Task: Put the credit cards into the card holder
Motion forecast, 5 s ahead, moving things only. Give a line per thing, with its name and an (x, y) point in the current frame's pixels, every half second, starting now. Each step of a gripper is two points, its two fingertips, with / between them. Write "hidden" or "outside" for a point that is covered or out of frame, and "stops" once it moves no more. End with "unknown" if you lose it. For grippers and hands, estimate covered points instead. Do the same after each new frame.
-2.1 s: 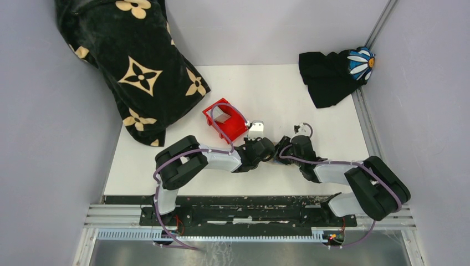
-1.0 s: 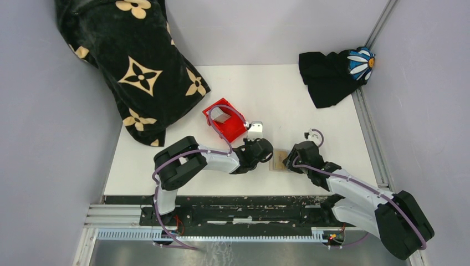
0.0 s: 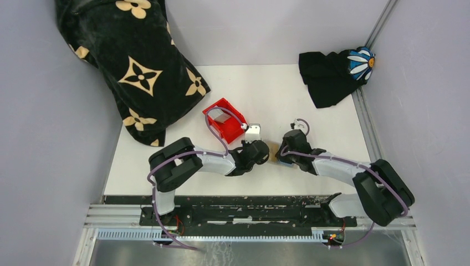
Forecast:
tan card holder with blue pockets: (278, 153) (272, 147) (268, 145) stops
black credit card: hidden hidden hidden hidden hidden hidden hidden hidden hidden (228, 112) (237, 118)
robot's left gripper: (257, 152)/(259, 152) (253, 152)/(256, 152) (244, 154)/(246, 154) (225, 146)/(228, 146) (195, 133)/(203, 129) (199, 134)/(206, 129) (201, 134)/(208, 129) (205, 135)/(211, 130) (207, 132)/(213, 128) (207, 132)/(212, 127) (207, 122)/(213, 118)
robot's right gripper: (276, 155)/(277, 156) (268, 145)/(271, 145) (266, 145)/(270, 145) (258, 129)/(265, 128) (224, 108)/(233, 104) (215, 109)/(223, 105) (215, 109)/(222, 107) (217, 108)/(220, 108) (216, 108)/(219, 108) (226, 106)/(226, 106) (236, 108)/(236, 108)

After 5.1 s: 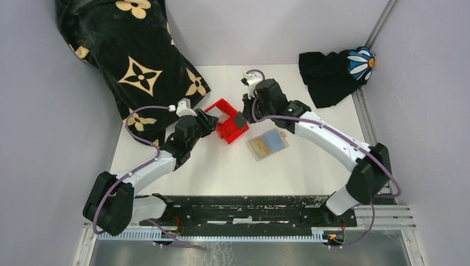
black credit card: (240, 120) (250, 145) (250, 149) (250, 154) (250, 154) (253, 151) (259, 143) (260, 140) (262, 142) (264, 143) (266, 144)
robot's left gripper: (211, 121)/(217, 118) (233, 132)/(237, 133) (243, 142)/(245, 145) (245, 149)/(247, 153) (248, 155)/(248, 155) (249, 150)/(249, 150) (259, 143)/(259, 143) (259, 140)/(259, 140) (260, 142)/(260, 142) (264, 144)/(264, 144) (265, 144)/(265, 144)
robot's right gripper: (243, 115)/(243, 115) (253, 138)/(253, 138) (253, 146)/(253, 146) (253, 145)/(253, 145) (254, 145)/(254, 145) (259, 136)/(264, 136) (277, 128)/(281, 128) (284, 122)/(288, 122) (285, 125)/(288, 125) (284, 128)/(287, 128) (284, 130)/(288, 130)

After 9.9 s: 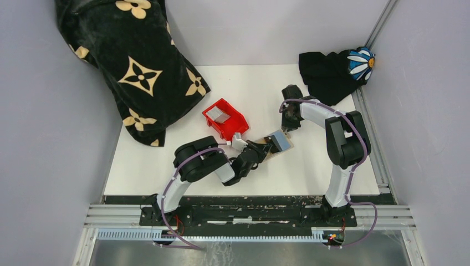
robot's right gripper: (284, 130)/(287, 130) (284, 130)/(287, 130) (284, 130)/(287, 130) (286, 135)/(289, 135) (286, 140)/(288, 140) (277, 151)/(277, 151) (265, 157)/(265, 157) (261, 157)/(261, 157) (263, 154)/(263, 154) (266, 152)/(266, 152) (262, 155)/(262, 155)

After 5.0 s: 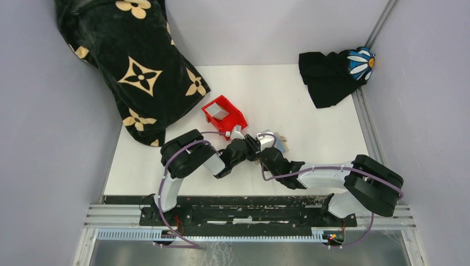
robot's right gripper: (262, 155)/(262, 155) (263, 156)/(263, 156) (267, 153)/(267, 153) (267, 154)/(267, 154) (266, 155)/(266, 155) (272, 156)/(272, 156) (272, 152)/(272, 152) stops

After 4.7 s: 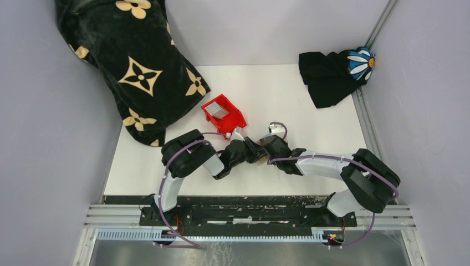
tan card holder with blue pockets: (267, 148) (267, 148) (267, 148) (267, 148) (267, 148) (266, 148) (265, 148) (263, 148) (260, 148) (258, 148) (256, 148)
robot's left gripper: (268, 151)/(269, 150) (268, 150)/(269, 149) (268, 149)/(269, 148) (268, 149)/(269, 148) (268, 149)/(269, 148) (270, 148)/(272, 146) (273, 146)/(275, 144) (268, 148)/(271, 146) (264, 150)/(267, 147) (262, 150)/(266, 147) (259, 150)/(263, 148)
robot's right gripper: (276, 154)/(276, 154) (276, 151)/(276, 151) (279, 147)/(279, 147) (284, 135)/(284, 135) (282, 138)/(282, 138) (281, 138)/(281, 138) (280, 138)/(280, 138) (278, 141)/(278, 141) stops

